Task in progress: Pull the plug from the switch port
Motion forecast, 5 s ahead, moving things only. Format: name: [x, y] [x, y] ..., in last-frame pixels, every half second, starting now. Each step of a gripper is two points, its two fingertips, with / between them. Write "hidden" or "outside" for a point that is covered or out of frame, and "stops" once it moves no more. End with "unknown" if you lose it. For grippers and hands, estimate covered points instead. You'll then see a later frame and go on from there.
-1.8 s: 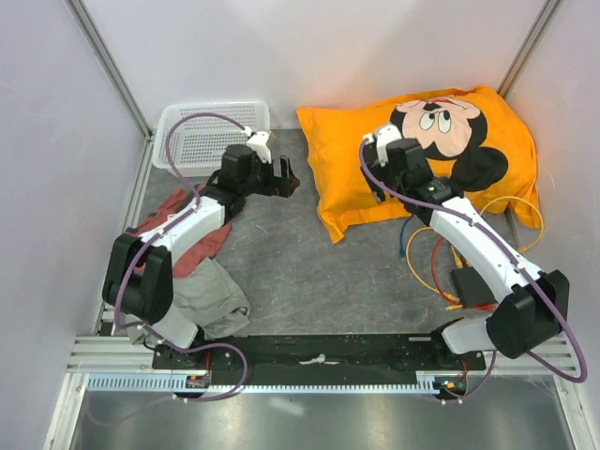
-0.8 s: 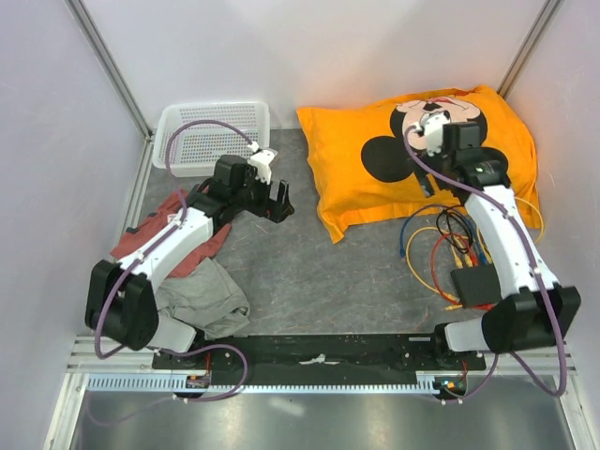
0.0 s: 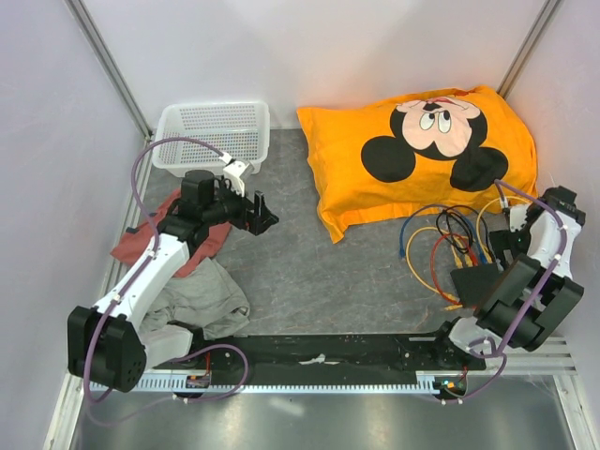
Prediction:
black network switch: [479, 284] [479, 284] [460, 283] [412, 275] [365, 265] [337, 261] stops
yellow ethernet cable: [434, 262] [434, 262] [415, 258] [371, 248] [337, 235] [323, 227] stops
robot's left gripper: [255, 206]/[276, 218] [236, 204]/[258, 209] [228, 205]/[250, 208] [222, 207]/[244, 209] [217, 202]/[239, 205] [229, 224]/[246, 218] [288, 252]/[288, 252] [313, 210]/[313, 210] [313, 226]/[313, 226] [313, 239]/[313, 239] [319, 236]/[319, 236]
robot's right gripper: [502, 277]/[538, 273] [488, 277]/[517, 277] [470, 276]/[496, 277] [418, 273]/[439, 270] [367, 274]/[383, 267] [353, 264]/[367, 249] [356, 237]/[374, 219] [368, 259]/[372, 257] [365, 269]/[366, 268] [349, 288]/[350, 287] [359, 271]/[359, 271]

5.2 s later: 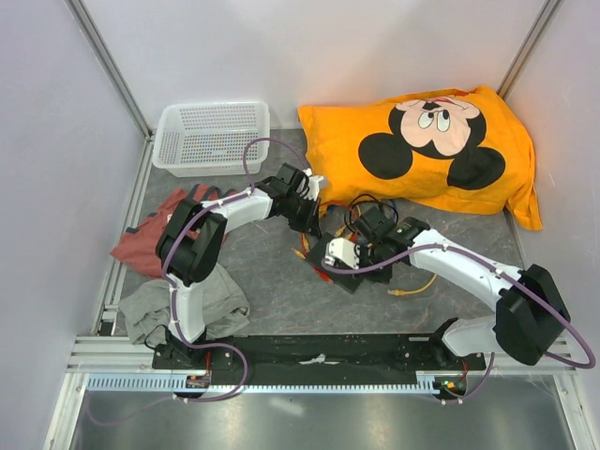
black network switch: [337, 262] [341, 263] [342, 264] [342, 264] [327, 258] [305, 256] [298, 263] stops
robot's left gripper: [321, 237]/[321, 237] [327, 237]/[327, 237] [320, 236]/[320, 236] [316, 239]/[316, 239] [313, 233]/[313, 233] [306, 229]/[306, 229] [309, 237]/[309, 237] [323, 188]/[326, 191] [274, 151]/[297, 160] [243, 188]/[270, 196] [239, 214]/[265, 218]
robot's right gripper: [370, 282]/[370, 282] [366, 272]/[366, 272] [368, 265]/[368, 265] [383, 286]/[383, 286] [351, 288]/[351, 288] [290, 287]/[290, 287] [279, 286]/[279, 286] [273, 245]/[274, 239] [322, 163]/[351, 138] [293, 164]/[315, 148] [293, 192]/[311, 177]

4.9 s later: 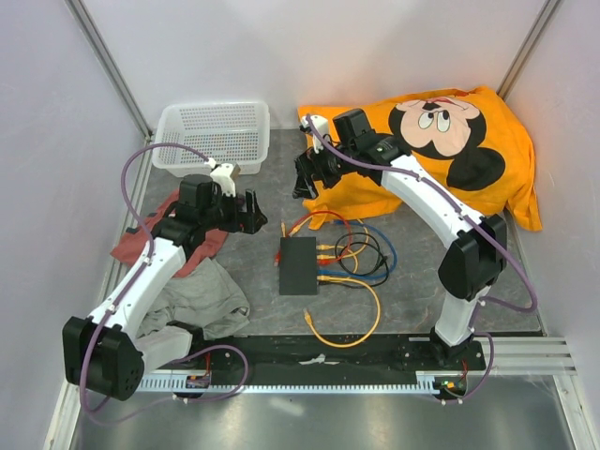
robot's left gripper: [239, 215]/[265, 219] [254, 217]/[255, 217] [257, 242]/[273, 244] [273, 258]/[273, 258] [281, 264]/[281, 264] [274, 261]/[274, 261] [288, 250]/[288, 250] [297, 256]/[297, 256] stops
robot's right gripper: [294, 194]/[312, 179] [300, 193]/[309, 185] [302, 235]/[314, 223] [307, 241]/[316, 233] [318, 245]/[325, 239] [319, 249]/[326, 245] [319, 249]/[326, 245] [320, 246]/[326, 243] [320, 245]/[324, 244] stops

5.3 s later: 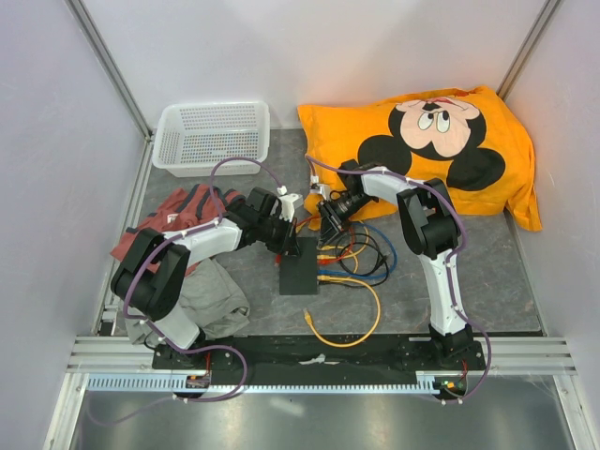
yellow ethernet cable: [324, 231] [324, 231] [324, 231] [324, 231] [324, 231] [324, 231] [326, 231] [330, 230] [330, 227] [329, 221] [323, 213]
robot's right gripper: [320, 246]/[322, 246] [318, 248]/[321, 247] [318, 249]/[320, 248] [319, 249]/[320, 248] [319, 249]/[320, 249] [320, 248]/[321, 247] [322, 249]/[323, 248] [329, 244]/[330, 242] [335, 242]/[336, 241] [326, 192]/[327, 191] [322, 173]/[322, 172]

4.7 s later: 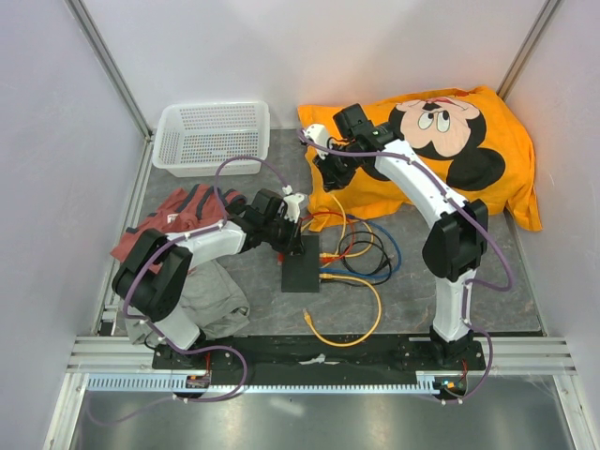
yellow ethernet cable: [328, 217] [320, 210] [319, 183] [297, 101] [423, 134] [471, 224] [457, 256] [457, 262] [463, 267] stops
robot's left gripper: [303, 251]/[303, 251] [296, 241]/[296, 241] [294, 240]/[294, 240] [288, 247]/[288, 247] [286, 243]/[286, 243] [288, 245]/[288, 245] [291, 243]/[291, 243] [291, 244]/[291, 244] [291, 245]/[292, 245] [288, 243]/[295, 246] [283, 226]/[298, 232]
robot's right gripper: [326, 188]/[327, 187] [309, 168]/[309, 167] [304, 157]/[304, 156] [319, 79]/[319, 78] [476, 96]/[477, 96] [497, 203]/[498, 203] [453, 220]/[453, 220] [476, 273]/[477, 273] [480, 250]/[497, 252] [402, 208]/[425, 193] [350, 219]/[366, 207]

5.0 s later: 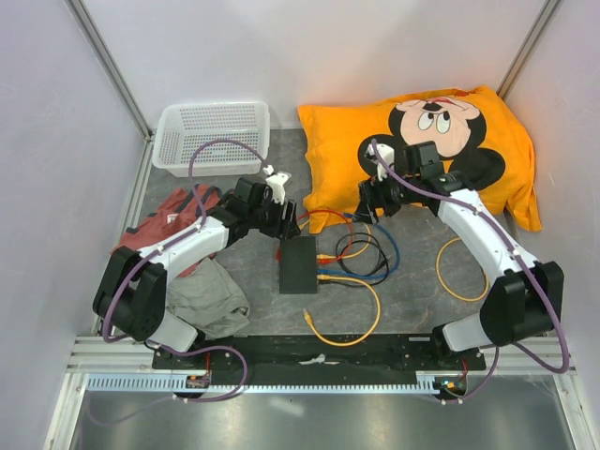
robot's left gripper: [283, 225]/[299, 232] [278, 240]/[290, 244] [279, 246]/[279, 246] [280, 245]/[280, 245] [285, 212]/[285, 212] [290, 257]/[290, 257] stops
robot's right gripper: [352, 219]/[369, 207] [322, 250]/[327, 242] [318, 242]/[322, 237] [323, 237]/[326, 233] [323, 238]/[327, 234] [324, 252]/[330, 246] [326, 254]/[331, 252] [323, 255]/[328, 253] stops

